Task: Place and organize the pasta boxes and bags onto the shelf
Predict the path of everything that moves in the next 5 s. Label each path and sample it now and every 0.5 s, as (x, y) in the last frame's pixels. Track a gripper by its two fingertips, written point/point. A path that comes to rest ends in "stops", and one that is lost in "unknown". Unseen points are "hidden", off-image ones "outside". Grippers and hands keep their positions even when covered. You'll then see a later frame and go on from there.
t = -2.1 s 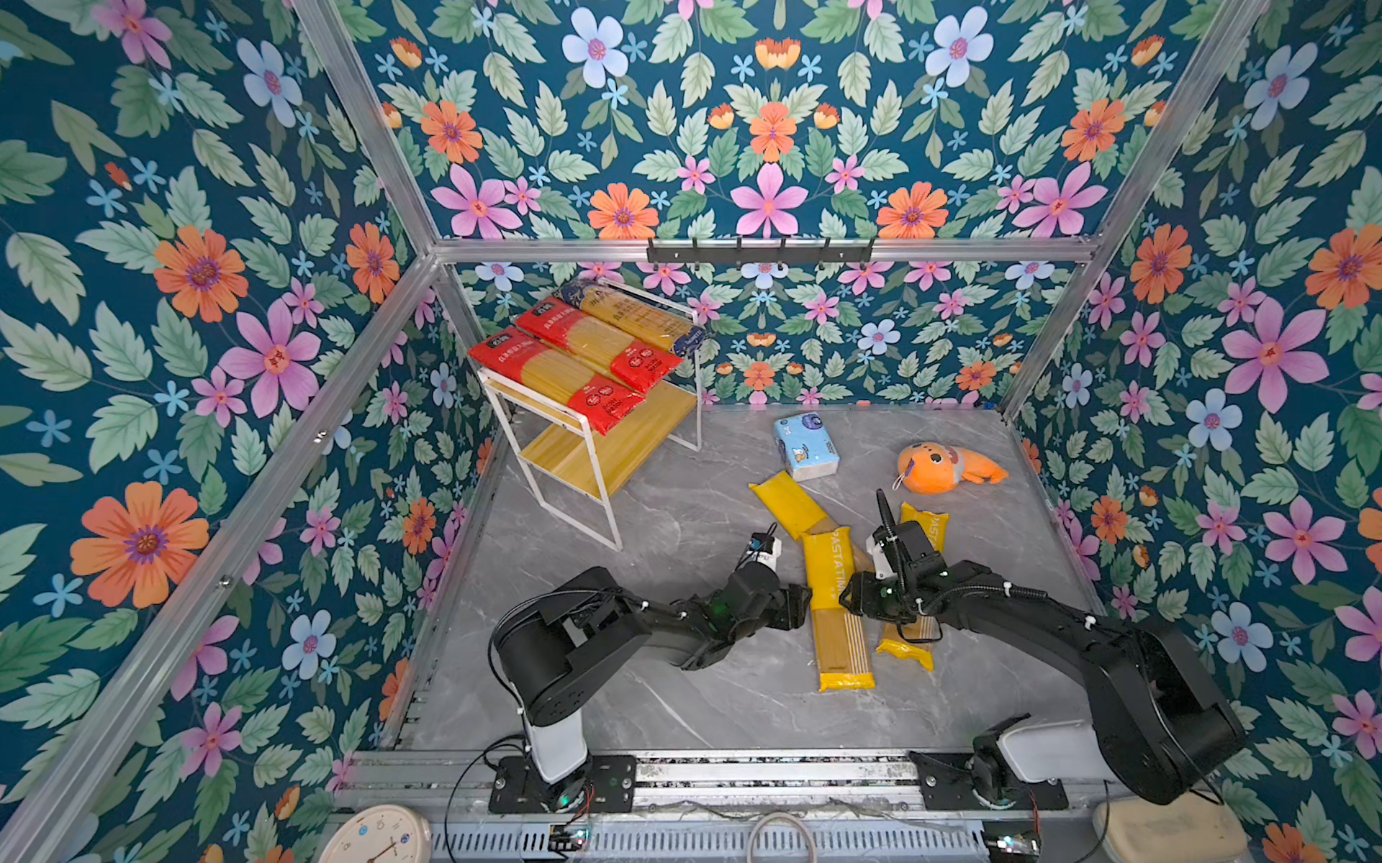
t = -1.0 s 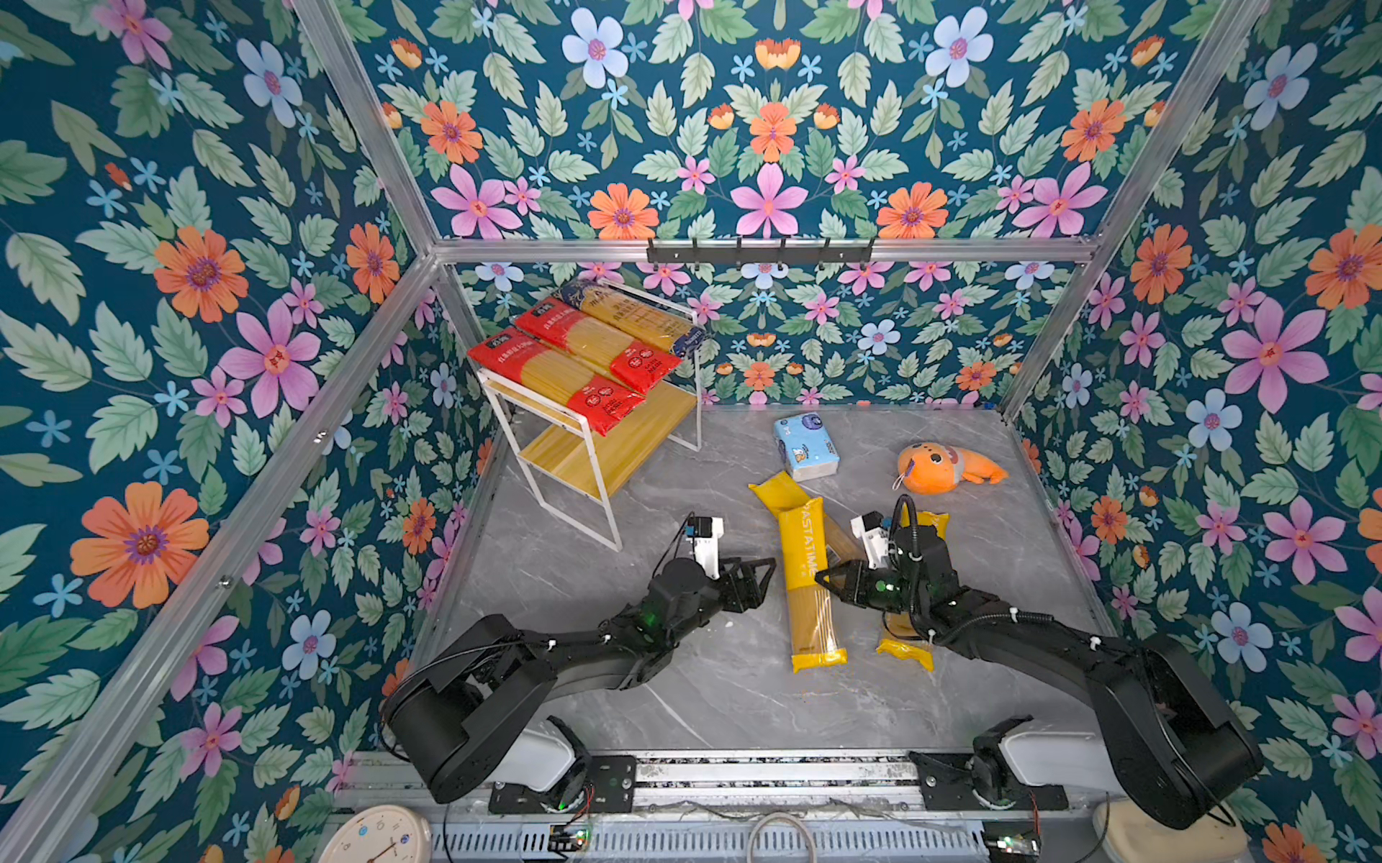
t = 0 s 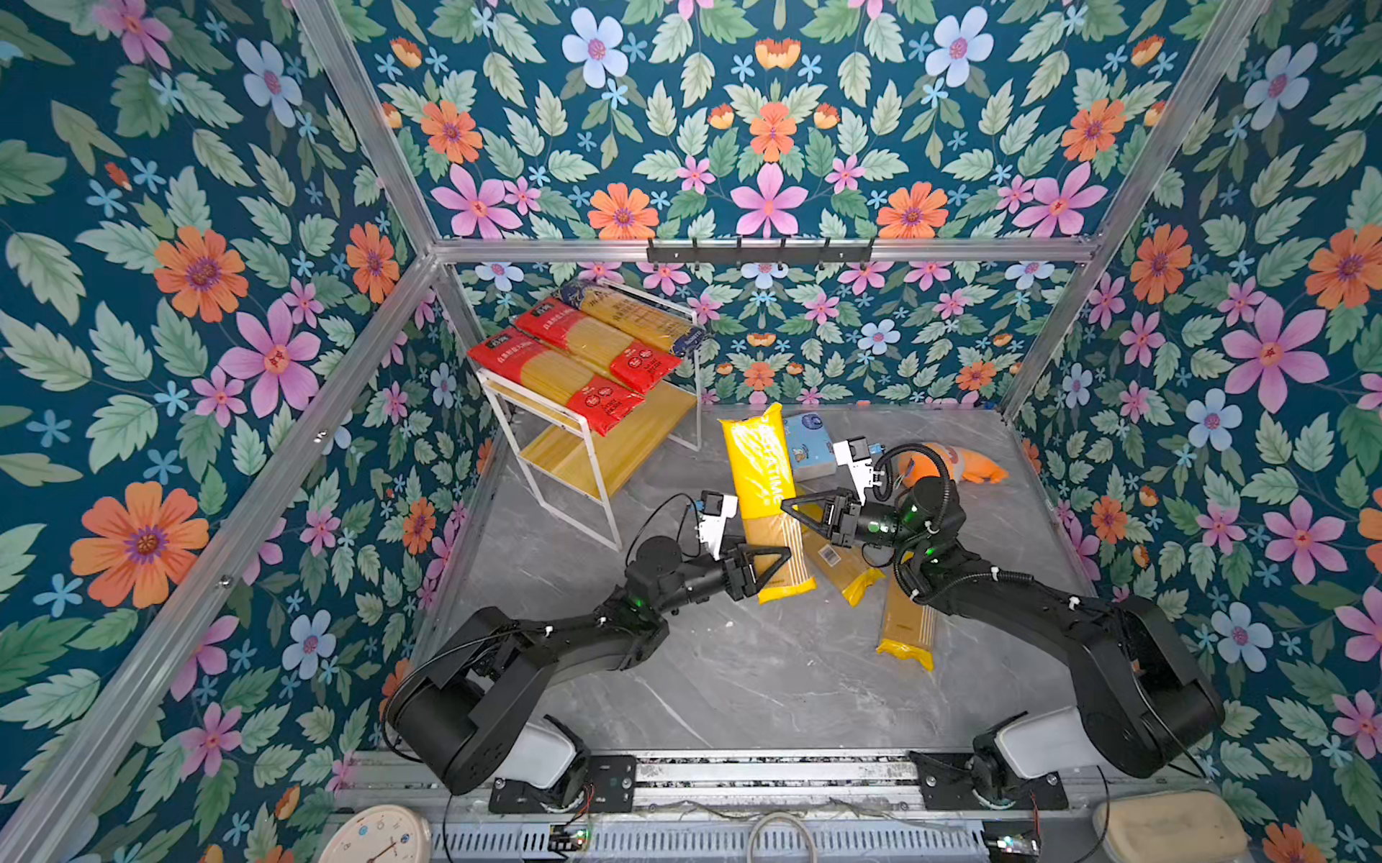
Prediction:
yellow spaghetti bag: (764, 503) (748, 503) (723, 491) (694, 471) (674, 466) (657, 453) (630, 448) (592, 453) (576, 457) stops
robot's left gripper: (775, 542)/(788, 550) (775, 539)/(779, 541) (747, 521)/(752, 520) (729, 500)/(734, 497) (718, 496)/(726, 490) (697, 508)/(713, 497) (674, 548)/(697, 535) (640, 595)/(669, 581) (638, 610)/(666, 595) stops
robot's right gripper: (783, 504)/(783, 504) (782, 496)/(784, 495) (792, 523)/(802, 530) (757, 519)/(763, 528) (745, 504)/(746, 506) (721, 477)/(722, 480) (694, 463)/(696, 466) (645, 468)/(648, 471) (626, 473)/(629, 476) stops

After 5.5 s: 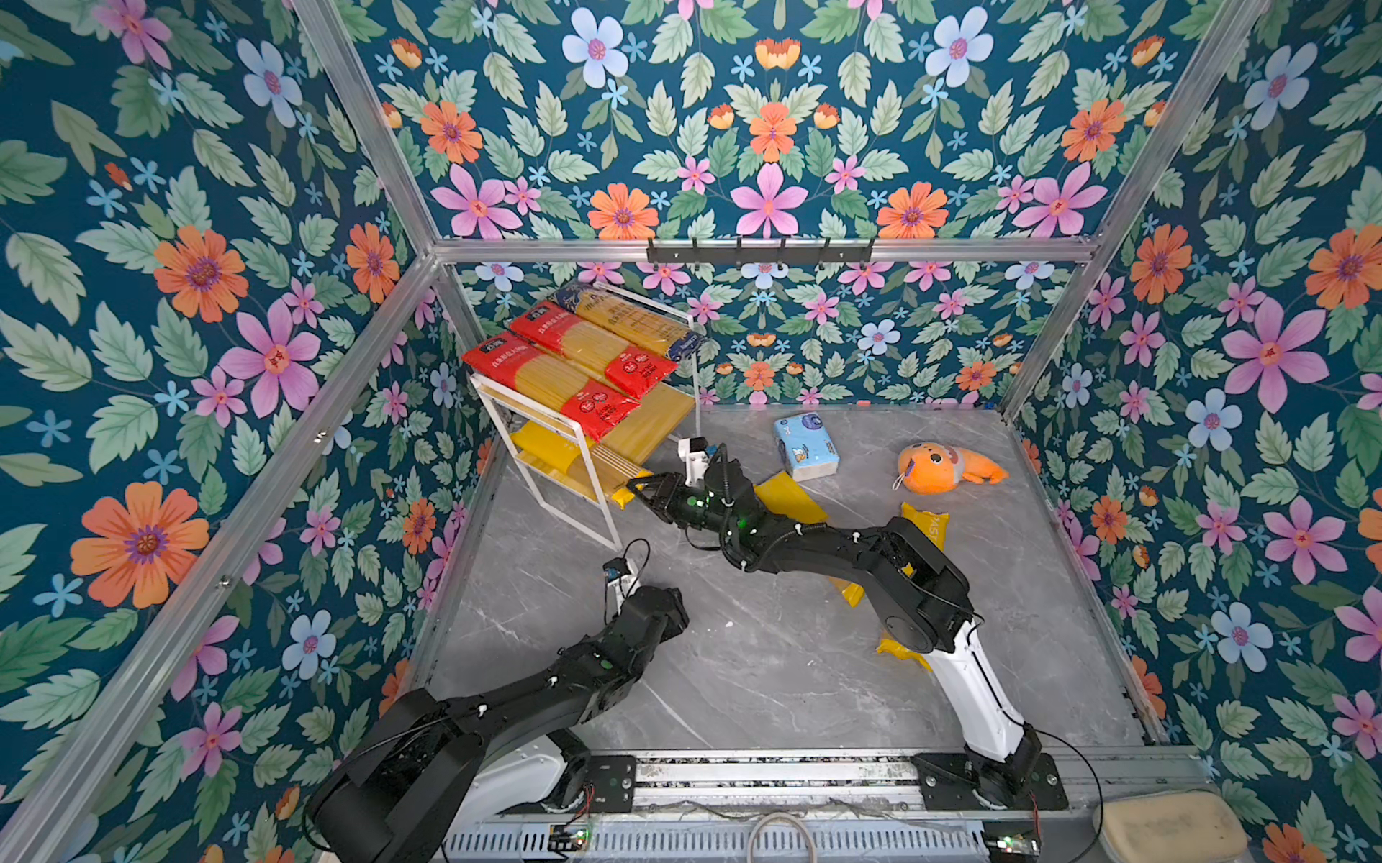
yellow spaghetti bag: (816, 537) (816, 537) (816, 537) (815, 539) (803, 549) (795, 557) (793, 559) (790, 563) (831, 555) (870, 573) (838, 570)
robot's left gripper: (650, 607)/(679, 594) (658, 602)/(687, 590) (693, 582)/(724, 577) (737, 578)/(768, 577) (738, 580)/(771, 578) (751, 584)/(786, 583) (759, 589)/(792, 589) (758, 588)/(790, 588) (748, 580)/(781, 581) stops
robot's right gripper: (629, 484)/(634, 489) (654, 481)/(664, 492) (780, 495)/(793, 508) (832, 527)/(853, 536) (802, 576)/(824, 582) (805, 533)/(826, 540) (800, 540)/(816, 545) (800, 544)/(802, 545) (826, 535)/(827, 535) (862, 546)/(863, 546) (806, 571)/(821, 569)

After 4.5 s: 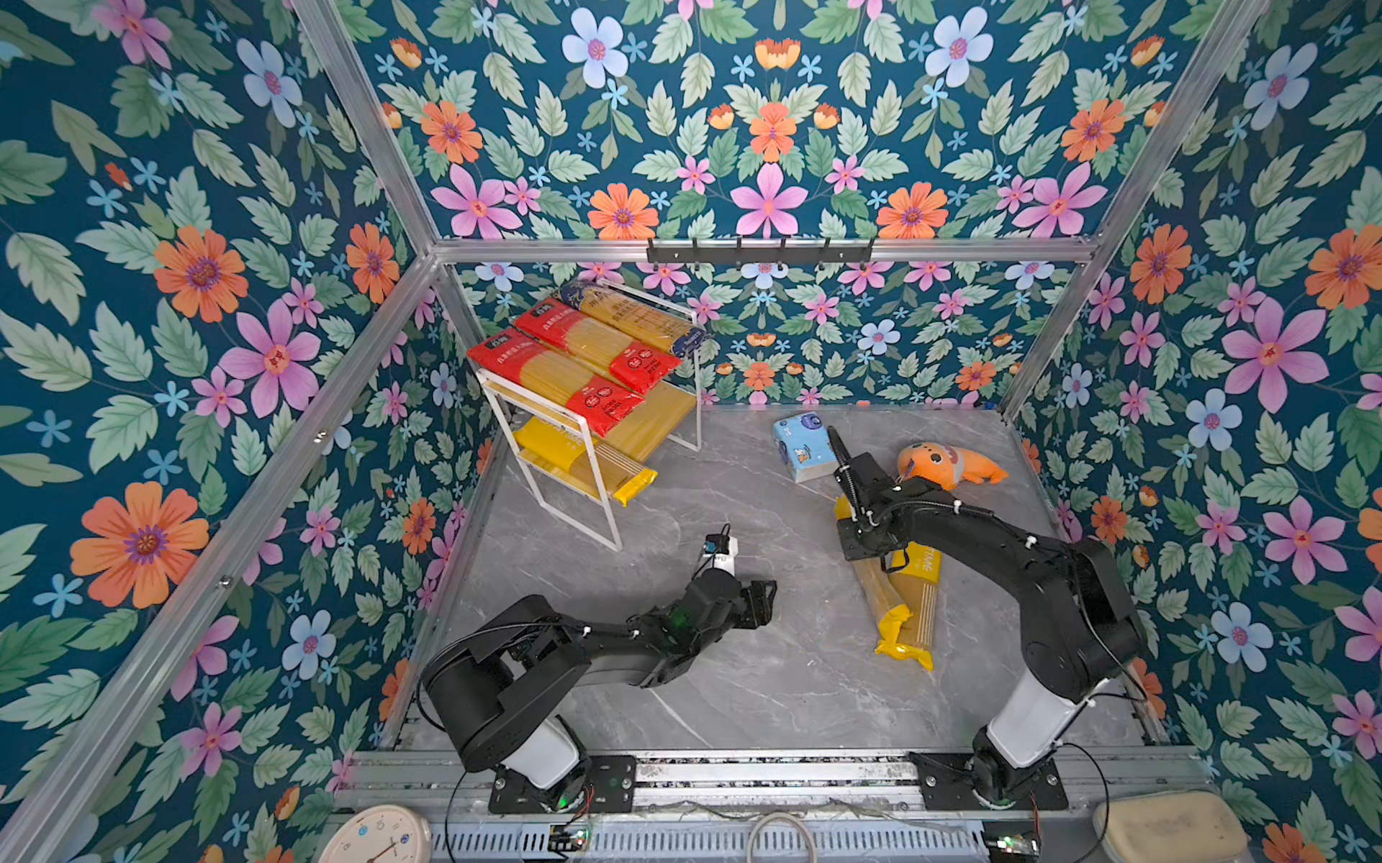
yellow spaghetti bag: (872, 574) (836, 570) (836, 570) (831, 572) (831, 572) (808, 567) (795, 520) (771, 486) (770, 487) (757, 480) (720, 465)
robot's left gripper: (742, 586)/(775, 586) (739, 586)/(773, 586) (760, 583)/(792, 585) (768, 581)/(799, 582) (794, 585)/(824, 587) (768, 582)/(794, 580) (756, 555)/(781, 559) (773, 524)/(787, 540) (781, 523)/(784, 529) (773, 514)/(776, 515) (738, 487)/(741, 483)
robot's right gripper: (860, 547)/(861, 547) (804, 570)/(820, 567) (837, 573)/(850, 577) (843, 554)/(856, 561) (838, 565)/(851, 573) (816, 560)/(817, 561) (797, 506)/(797, 506) (780, 490)/(780, 490) (781, 493)/(780, 492) (790, 498)/(792, 495) (787, 526)/(800, 528)

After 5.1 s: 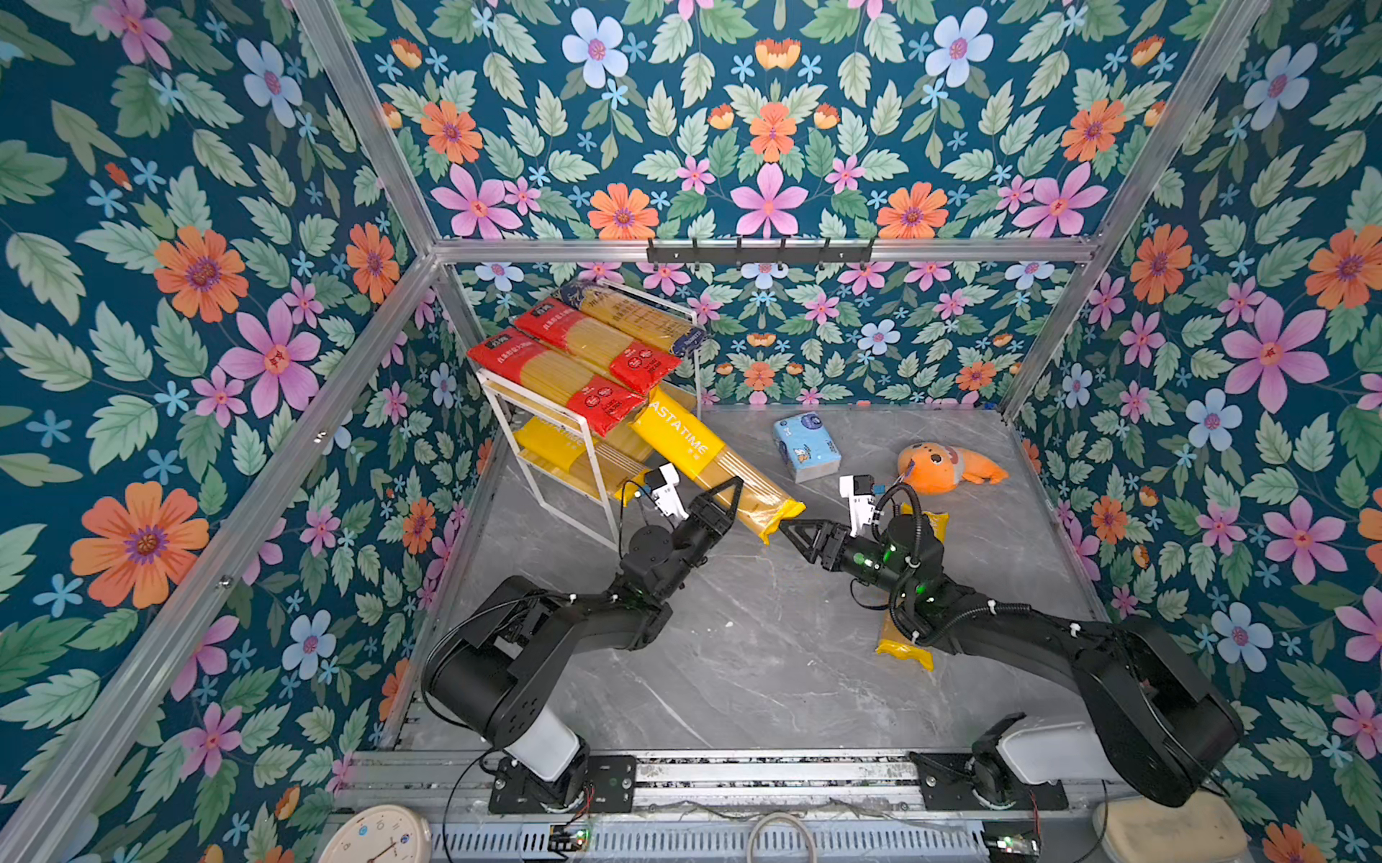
yellow spaghetti bag: (713, 462) (708, 466) (702, 464) (693, 458) (670, 439) (643, 428) (630, 431) stops
robot's left gripper: (737, 483)/(740, 479) (739, 486)/(742, 481) (735, 489)/(742, 480) (716, 509)/(729, 500) (680, 557)/(701, 546) (671, 578)/(695, 565) (677, 578)/(701, 566) (681, 579)/(706, 567) (681, 578)/(706, 567) (684, 575)/(709, 565) (713, 565)/(742, 560)
robot's right gripper: (781, 524)/(796, 527) (757, 501)/(769, 505) (756, 490)/(759, 491) (739, 478)/(742, 480) (714, 447)/(717, 451) (675, 441)/(679, 447) (673, 459)/(681, 470) (670, 456)/(672, 458) (658, 452)/(660, 453) (665, 452)/(674, 462) (748, 484)/(756, 495)

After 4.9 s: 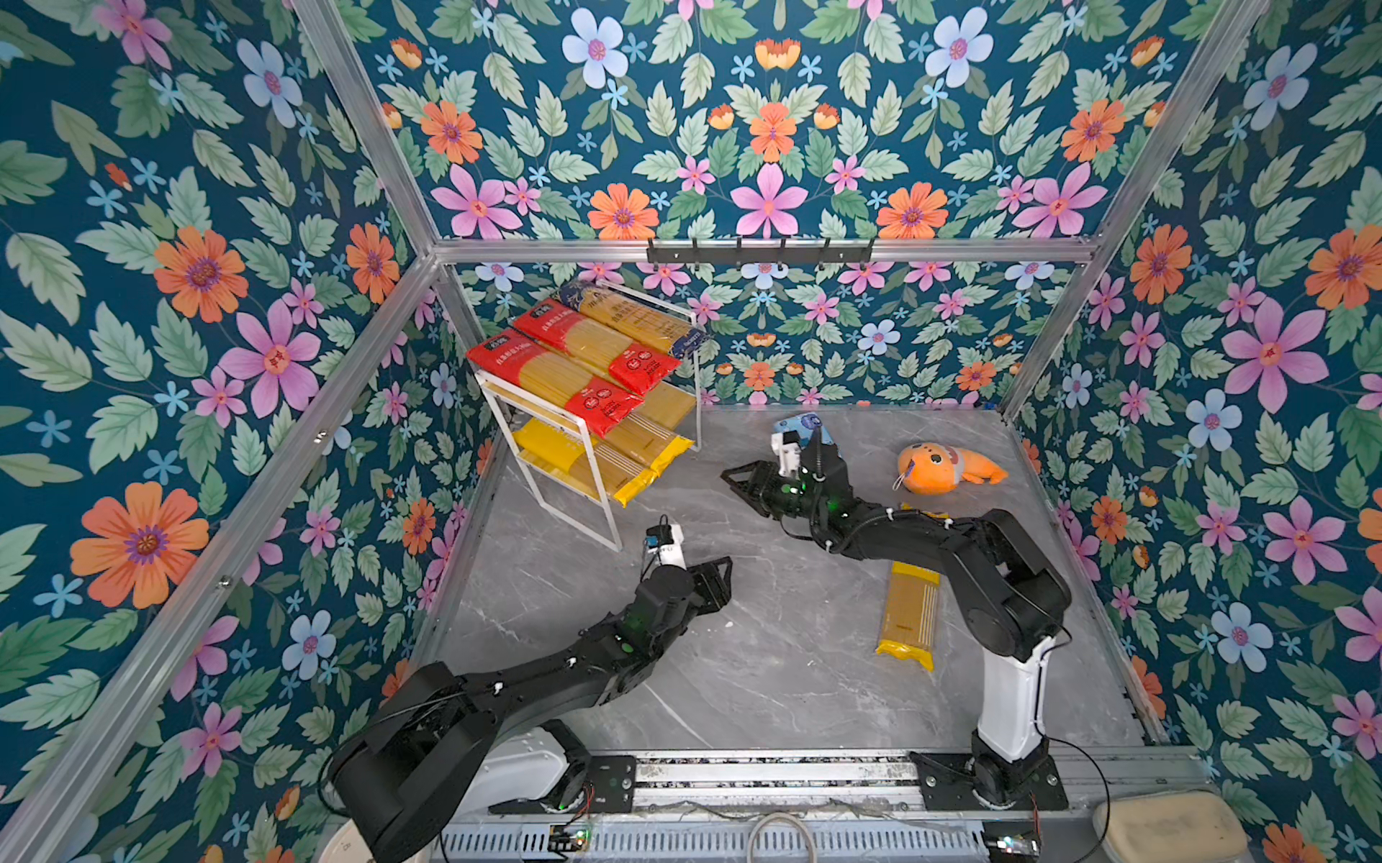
yellow spaghetti bag: (913, 587) (904, 585) (895, 584) (863, 582) (823, 580) (823, 580) (812, 580) (801, 552) (778, 523) (770, 510) (771, 507)
robot's left gripper: (703, 569)/(731, 562) (752, 563)/(786, 566) (759, 567)/(796, 571) (753, 570)/(790, 574) (745, 571)/(782, 573) (756, 581)/(792, 583) (753, 578)/(789, 581) (728, 568)/(757, 565) (751, 543)/(772, 546) (779, 525)/(785, 533) (780, 527)/(784, 531)
robot's right gripper: (724, 474)/(732, 485) (825, 520)/(845, 531) (899, 568)/(933, 581) (835, 581)/(864, 584) (822, 546)/(849, 556) (830, 555)/(851, 566) (818, 557)/(822, 560) (798, 530)/(798, 530) (780, 486)/(780, 486) stops

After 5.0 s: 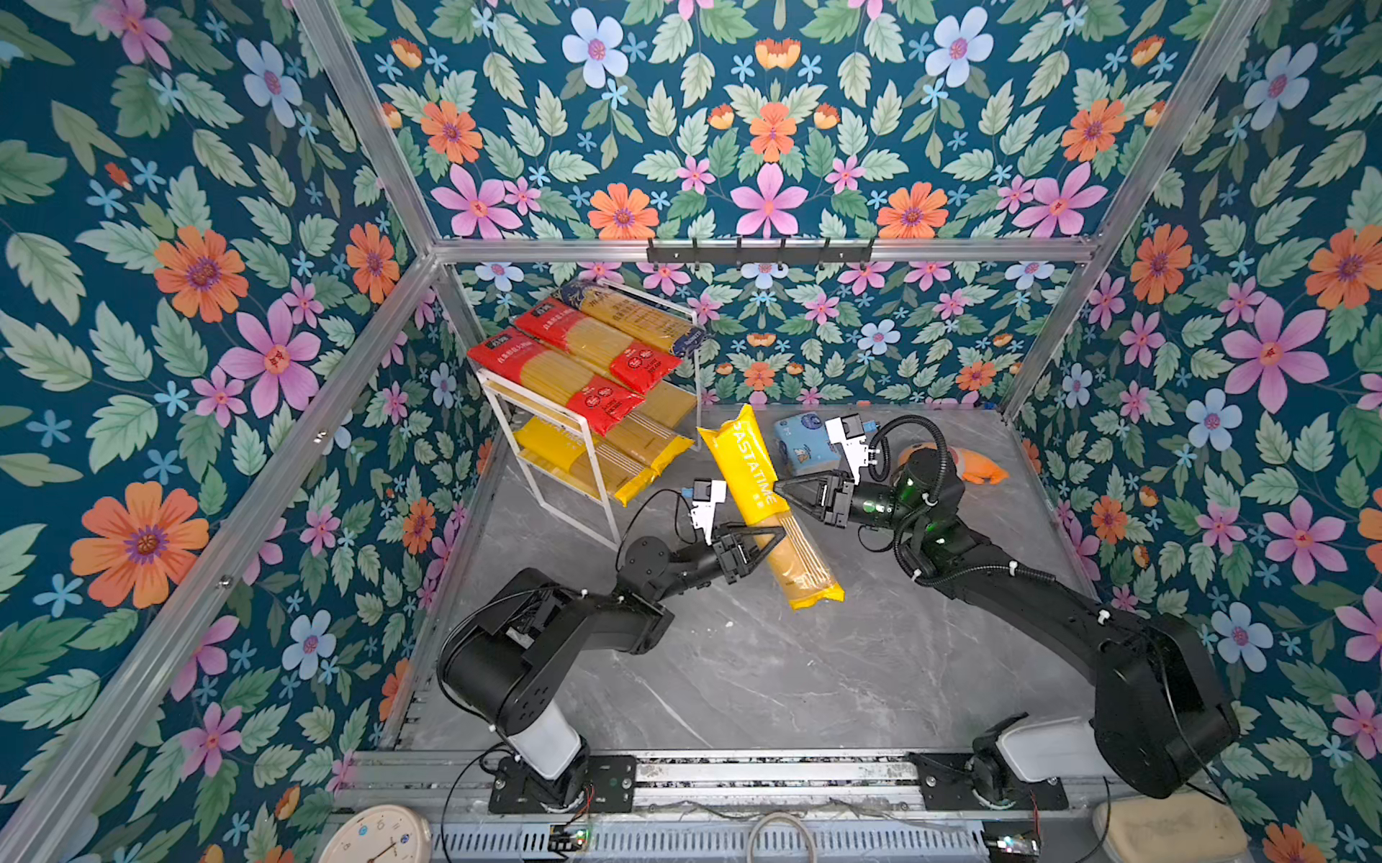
yellow spaghetti bag: (771, 507) (747, 498) (723, 481) (717, 478) (710, 467) (698, 428) (673, 406) (653, 400) stops
robot's left gripper: (780, 527)/(784, 531) (757, 513)/(761, 512) (739, 494)/(742, 491) (739, 487)/(743, 482) (733, 492)/(741, 483) (713, 516)/(726, 508) (692, 558)/(713, 548) (701, 566)/(724, 558) stops
robot's right gripper: (775, 486)/(775, 485) (802, 510)/(812, 512) (793, 527)/(809, 533) (764, 505)/(773, 510) (761, 488)/(764, 490) (737, 441)/(740, 445) (704, 408)/(707, 412) (683, 408)/(689, 417) (702, 429)/(712, 441) (692, 417)/(695, 420) (681, 415)/(683, 418)

